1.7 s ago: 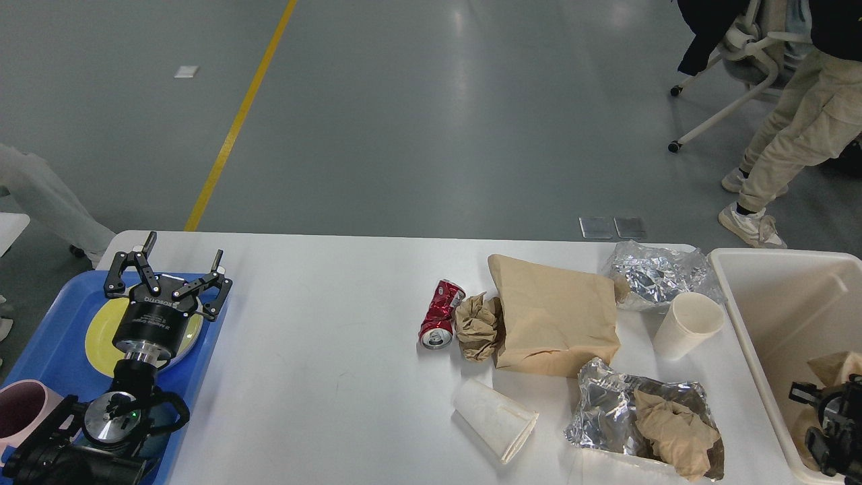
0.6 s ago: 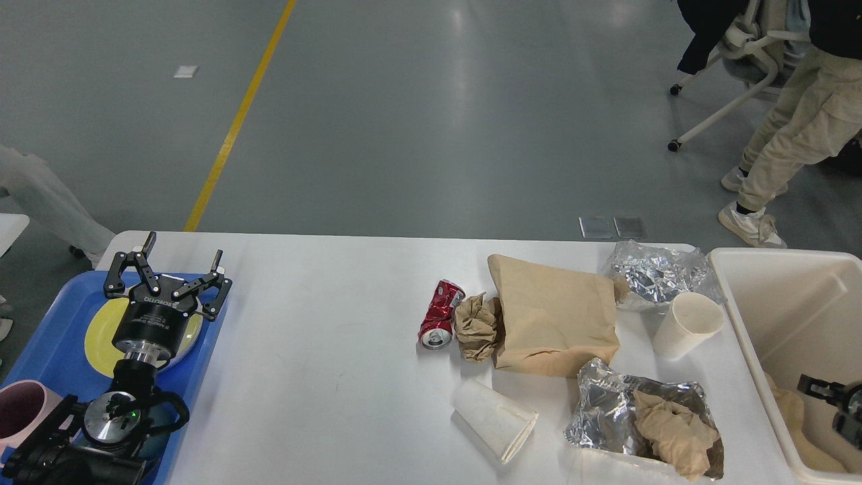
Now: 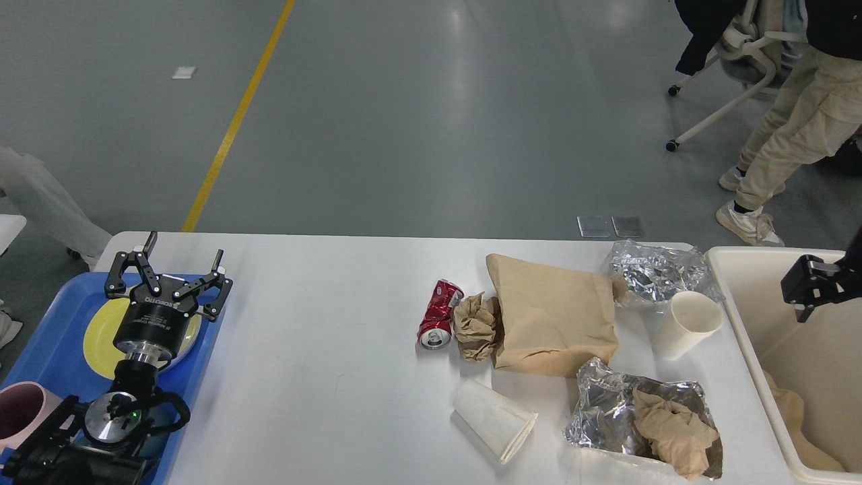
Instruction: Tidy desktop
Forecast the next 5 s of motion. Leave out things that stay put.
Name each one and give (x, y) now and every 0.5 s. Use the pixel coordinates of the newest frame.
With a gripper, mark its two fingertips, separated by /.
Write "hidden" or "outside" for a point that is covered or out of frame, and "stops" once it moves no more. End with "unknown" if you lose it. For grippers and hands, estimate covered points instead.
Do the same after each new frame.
flat brown paper bag: (554, 317) (554, 317) (554, 317) (554, 317) (554, 317) (553, 319) (551, 325) (550, 329) (557, 327) (580, 312) (639, 276)
robot's right gripper: (814, 326)/outside (660, 302)/(741, 284) (615, 311)/(684, 297) (548, 327)/(586, 284) (540, 367)/(555, 317) (545, 372)/(563, 326) (542, 369)/(547, 357) (552, 355)/(552, 355) (553, 346)/(553, 346) (569, 307)/(569, 307) (615, 251)/(615, 251)

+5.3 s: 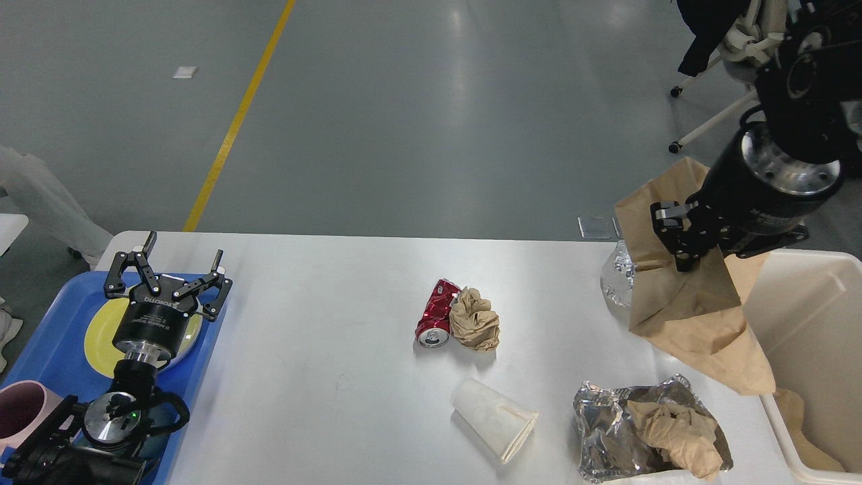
flat brown paper bag: (694, 280) (794, 287) (823, 360) (829, 392) (826, 404) (823, 408) (818, 408) stops
robot's right gripper: (685, 264)/(685, 264) (810, 280)/(810, 280) outside (841, 373)/(841, 373) (834, 412)/(834, 412) (806, 397)/outside (810, 395)/outside (825, 381)/outside (800, 342)/outside (705, 330)/(793, 319) (666, 275)/(742, 265)

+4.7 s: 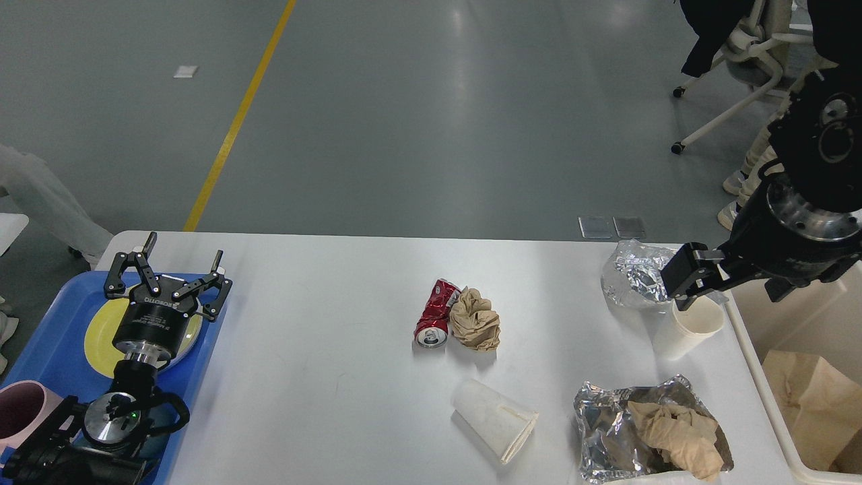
crumpled silver foil: (657, 276) (657, 276) (657, 276) (658, 276) (663, 276) (664, 276) (673, 260) (707, 226) (797, 254) (830, 312) (855, 375)
robot's right gripper: (682, 302)/(766, 292) (635, 225)/(700, 219) (585, 250)/(633, 235) (598, 288)/(642, 272) (607, 289)/(626, 282) (621, 288)/(621, 288) (616, 279)/(616, 279) (637, 223)/(637, 223) (730, 239)/(730, 239) (824, 305)/(824, 305) (848, 368)/(848, 368)

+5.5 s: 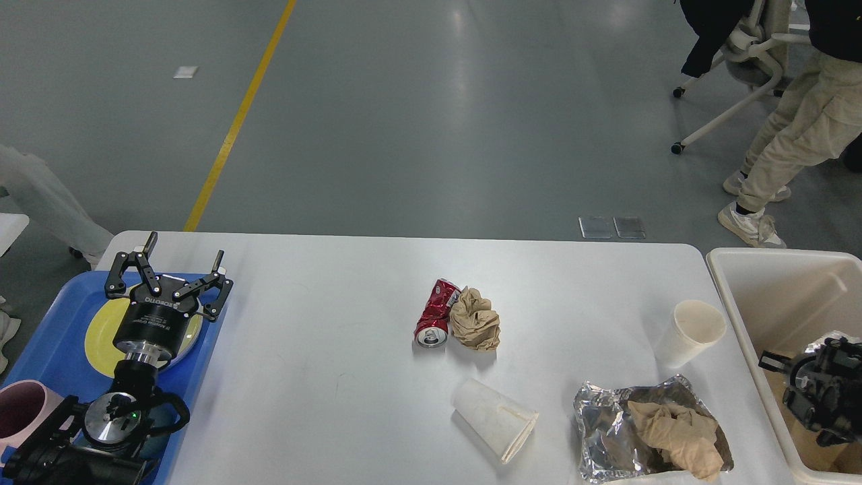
crumpled silver foil: (826, 377) (820, 406) (815, 417) stops
robot's right gripper: (796, 370)/(796, 370) (773, 358)/(835, 379) (774, 357)/(836, 379) (811, 336)/outside (750, 313)/(834, 310) (666, 309)/(744, 297) (672, 306)/(743, 304) (713, 319)/(776, 335) (700, 338)/(744, 355) (715, 350)/(715, 350) (708, 349)/(708, 349)

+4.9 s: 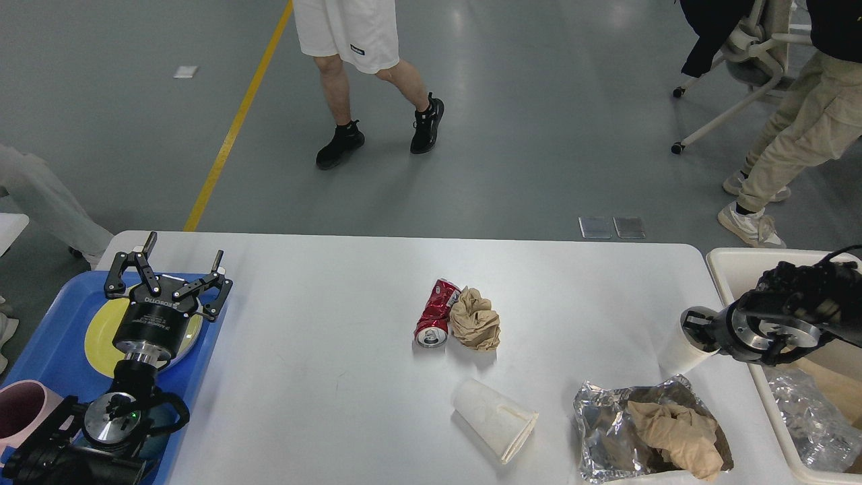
white paper cup: (694, 339) (713, 334) (775, 339) (797, 308) (829, 362) (837, 408) (830, 419) (819, 450) stops
robot's right gripper: (708, 350)/(708, 350) (736, 331)/(736, 331) (793, 344)/(793, 344) (829, 314)/(829, 314) outside outside (830, 403)/outside (844, 403)/outside (817, 334)/outside (716, 306)/(800, 300) (642, 309)/(718, 301)

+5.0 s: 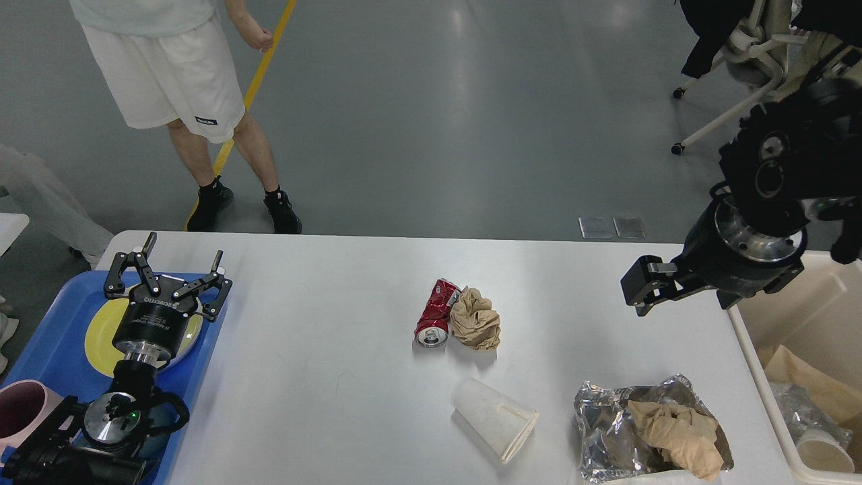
foil tray: (651, 430) (651, 430) (651, 430) (651, 430) (655, 430) (659, 430) (685, 395) (768, 328) (792, 348) (812, 373) (828, 399)
crumpled brown napkin: (677, 435) (677, 435) (677, 435) (682, 437) (687, 433) (691, 430) (720, 397) (809, 319) hidden hidden hidden
robot's right gripper: (641, 313)/(716, 306) (582, 409)/(643, 407) (570, 436)/(626, 436) (581, 443)/(615, 444) (593, 451)/(593, 451) (592, 450)/(592, 450) (617, 405)/(617, 405) (694, 319)/(694, 319) (800, 335)/(800, 335) (860, 364)/(860, 364) (806, 385)/(806, 385)

